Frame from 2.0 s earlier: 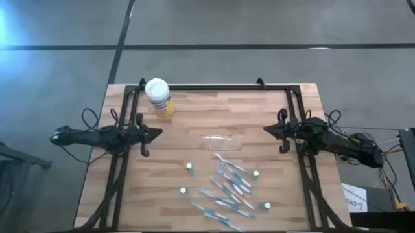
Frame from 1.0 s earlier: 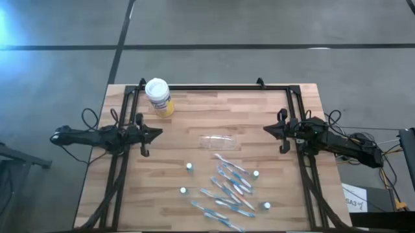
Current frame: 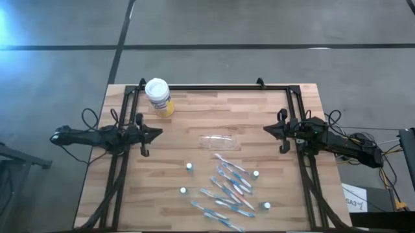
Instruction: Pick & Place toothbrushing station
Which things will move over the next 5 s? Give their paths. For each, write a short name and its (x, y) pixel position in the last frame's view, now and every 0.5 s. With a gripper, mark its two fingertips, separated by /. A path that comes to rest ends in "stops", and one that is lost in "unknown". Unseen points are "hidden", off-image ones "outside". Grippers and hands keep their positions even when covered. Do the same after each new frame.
robot's left gripper: (162, 131)/(162, 132) (162, 131)/(162, 132) (162, 131)/(162, 133) (162, 131)/(162, 132) (162, 131)/(162, 132) (160, 128)/(160, 130) (175, 124)/(175, 124) (184, 130)/(185, 133) (187, 147)/(191, 156) (187, 155)/(192, 164) (188, 159)/(192, 167)

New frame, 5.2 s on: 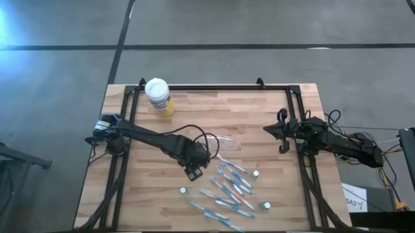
small teal bottle with white cap: hidden hidden hidden hidden hidden hidden hidden (176, 143) (177, 143) (184, 133) hidden
robot's left gripper: (188, 160)/(192, 168) (188, 162)/(192, 170) (187, 162)/(191, 170) (188, 162)/(192, 170) (190, 164)/(191, 168) (193, 161)/(194, 165) (182, 142)/(183, 147) (167, 137)/(168, 141) (169, 141)/(170, 145) (175, 127)/(177, 130) (199, 122)/(200, 127)

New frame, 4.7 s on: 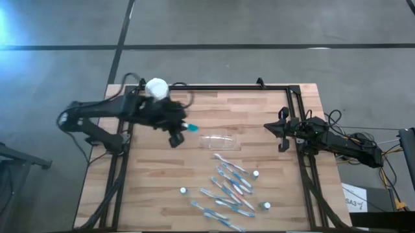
small teal bottle with white cap: (190, 127) hidden hidden hidden hidden hidden hidden hidden hidden hidden (215, 135)
robot's left gripper: (184, 121)/(186, 126) (208, 124)/(209, 129) (212, 130)/(213, 134) (216, 128)/(216, 132) (215, 129)/(216, 133) (215, 132)/(215, 136) (215, 131)/(215, 135) (215, 130)/(216, 137) (213, 129)/(214, 137) (205, 119)/(207, 129) (179, 133)/(180, 142)

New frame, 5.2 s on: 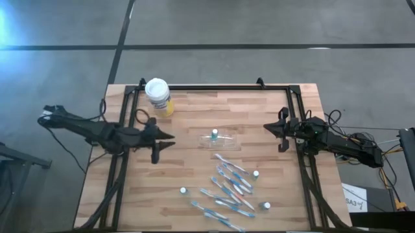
robot's right gripper: (263, 126)/(263, 126) (264, 126)/(264, 126) (269, 123)/(269, 123) (265, 139)/(265, 139) (258, 157)/(259, 156) (254, 173)/(260, 167) (252, 178)/(259, 171) (253, 178)/(260, 172) (253, 178)/(260, 172) stops

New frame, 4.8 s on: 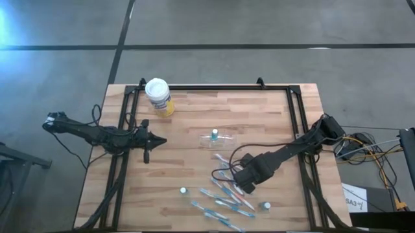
small teal bottle with white cap: hidden hidden (255, 133) (252, 142) (253, 142) (250, 133) (237, 129) hidden hidden hidden hidden
robot's right gripper: (255, 176)/(258, 174) (248, 165)/(250, 162) (261, 137)/(262, 134) (259, 144)/(259, 141) (260, 145)/(260, 142) (258, 137)/(258, 133) (246, 129)/(247, 126) (225, 135)/(224, 131) (221, 134)/(219, 130) (219, 135)/(217, 132) (219, 138)/(217, 135)

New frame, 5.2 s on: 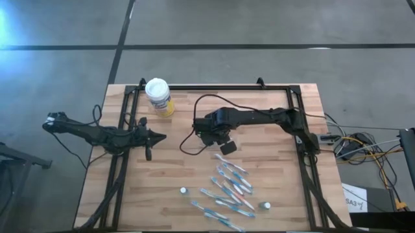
robot's right gripper: (219, 139)/(217, 136) (217, 142)/(215, 138) (216, 142)/(215, 139) (214, 143)/(212, 138) (214, 143)/(212, 137) (210, 138)/(208, 131) (241, 121)/(241, 118) (256, 128)/(256, 128) (263, 128)/(263, 128) stops

